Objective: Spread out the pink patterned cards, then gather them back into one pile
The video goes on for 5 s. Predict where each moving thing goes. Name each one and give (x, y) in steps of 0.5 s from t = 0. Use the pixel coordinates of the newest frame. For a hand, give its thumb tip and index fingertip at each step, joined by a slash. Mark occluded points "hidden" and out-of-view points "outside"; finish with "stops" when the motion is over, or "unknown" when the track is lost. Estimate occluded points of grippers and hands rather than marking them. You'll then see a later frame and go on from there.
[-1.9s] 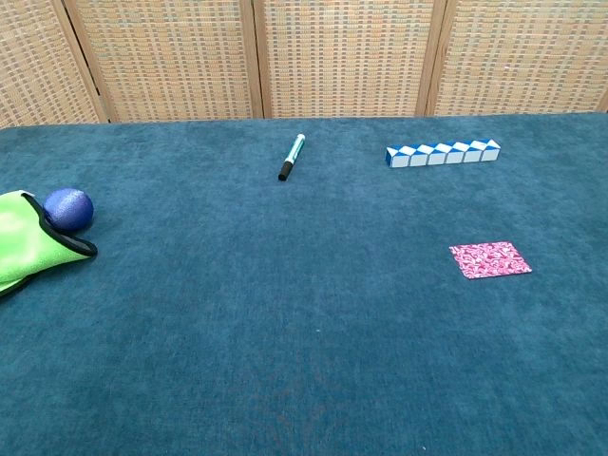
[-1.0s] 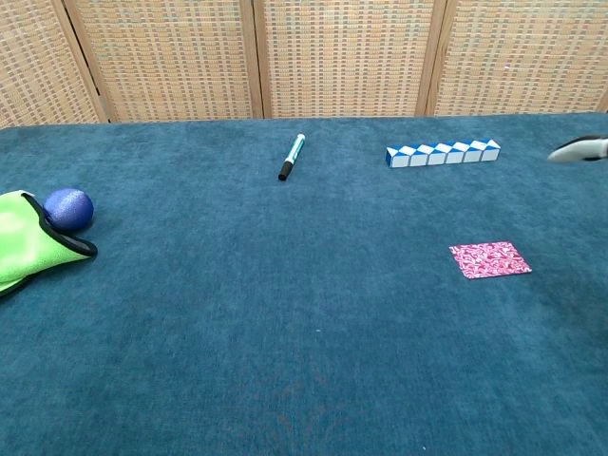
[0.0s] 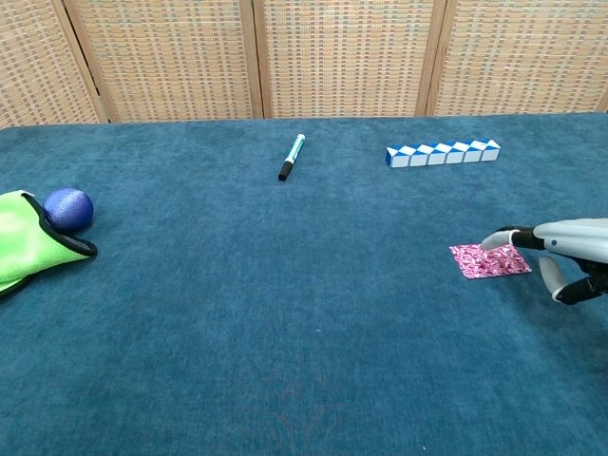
pink patterned card: (490, 259) (490, 297) (493, 323) (496, 333) stops
pink patterned card: hidden (490, 268) (490, 268) (490, 268) (505, 275) (541, 291) (562, 300) stops
five-fingered robot hand: (544, 258)/(481, 248) (551, 298)/(490, 304) (551, 277)/(487, 291) (541, 249)/(480, 264) (547, 270)/(494, 286) (585, 278)/(526, 294) (576, 255)/(523, 234) (521, 247)/(485, 198) (502, 262)/(467, 218) (502, 272)/(465, 229) (502, 278)/(465, 237)

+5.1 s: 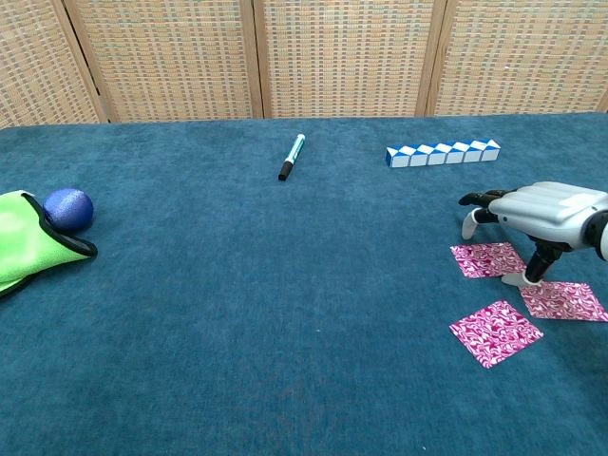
pink patterned card: (489, 259) (489, 259) (486, 257) (487, 255) (488, 285) (489, 323) (491, 323) (501, 325) (509, 325) (503, 329) (503, 329)
five-fingered robot hand: (502, 279)/(465, 238) (501, 278)/(470, 244) (495, 274)/(470, 242) (496, 271)/(470, 238) (503, 302)/(465, 265) (504, 343)/(461, 301) (507, 341)/(463, 302) (522, 346)/(472, 308) (529, 348)/(477, 311) (533, 348)/(475, 306) (548, 303)/(500, 254)

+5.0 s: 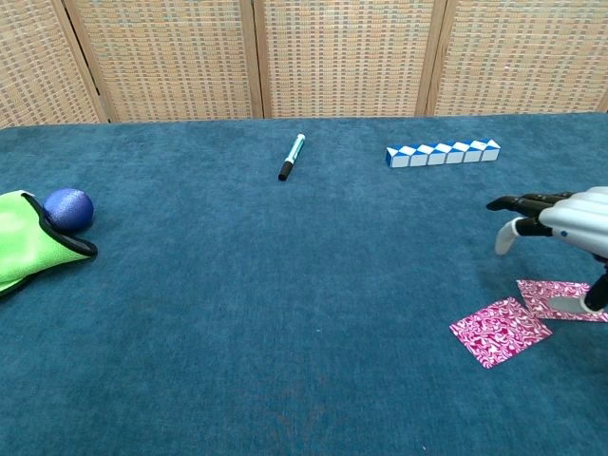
pink patterned card: (562, 300) (562, 300) (562, 300) (559, 294) (558, 291) (557, 287) (556, 277) (544, 282) (522, 316) (519, 320) (514, 323)
five-fingered robot hand: (548, 303)/(500, 254) (568, 317)/(528, 266) (570, 326)/(531, 273) (561, 315)/(532, 275) (558, 311)/(534, 271) (558, 307)/(535, 268) (559, 294)/(537, 259) (550, 301)/(523, 262) (531, 335)/(491, 296) (528, 340)/(489, 302) (522, 342)/(483, 304)

